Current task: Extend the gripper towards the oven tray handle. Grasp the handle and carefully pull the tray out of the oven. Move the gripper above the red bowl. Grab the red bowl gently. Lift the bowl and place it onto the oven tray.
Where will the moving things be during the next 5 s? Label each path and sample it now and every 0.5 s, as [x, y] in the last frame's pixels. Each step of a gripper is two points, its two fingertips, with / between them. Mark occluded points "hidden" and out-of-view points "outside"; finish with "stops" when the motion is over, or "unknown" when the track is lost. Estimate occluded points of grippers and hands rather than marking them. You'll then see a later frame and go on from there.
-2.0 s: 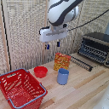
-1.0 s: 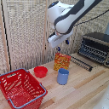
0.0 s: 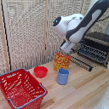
dark oven tray: [99, 48] [99, 48] [99, 48] [99, 48] [99, 48] [99, 48] [99, 48] [99, 48] [99, 48] [98, 48] [97, 49]
gripper: [81, 43]/[75, 50] [84, 43]/[79, 51] [91, 41]/[85, 48] [95, 41]/[89, 48] [97, 44]/[92, 51] [101, 46]/[95, 52] [101, 48]/[95, 54] [102, 49]/[97, 54] [101, 50]/[99, 52] [100, 50]/[98, 52] [94, 51]/[92, 53]

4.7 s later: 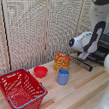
dark oven tray: [97, 49] [96, 49] [94, 50] [93, 50] stops
gripper: [98, 51]/[96, 53] [93, 51]/[91, 54] [93, 52]/[89, 56] [92, 50]/[87, 57] [90, 42]/[85, 49] [87, 38]/[82, 45] [83, 38]/[77, 45] [79, 36]/[73, 43] [73, 37]/[66, 43] [66, 38]/[58, 43] [59, 41]/[50, 45]

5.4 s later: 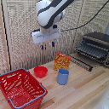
gripper: [53, 46]/[44, 49] [50, 56]/[40, 58] [52, 58]/[42, 60] [54, 64]/[45, 65] [52, 65]/[43, 66] [50, 65]/[41, 65] [47, 65]/[38, 64] [48, 63]/[39, 62] [50, 66]/[40, 65] [51, 70]/[42, 69] [52, 71]/[43, 70]

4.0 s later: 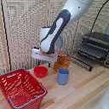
red bowl: [41, 72] [41, 72] [41, 72] [40, 71] [39, 69] [41, 60] [44, 46] [52, 38] [63, 37] [77, 40] [87, 42]
gripper: [50, 66]/[40, 65] [51, 70]/[42, 69] [52, 71]/[43, 70] [50, 72]/[45, 71] [47, 70]/[46, 70] [48, 61]/[48, 61] [51, 47]/[51, 47] [57, 38]/[57, 38] [71, 38]/[71, 38] [85, 40]/[85, 40] [96, 43]/[95, 43]

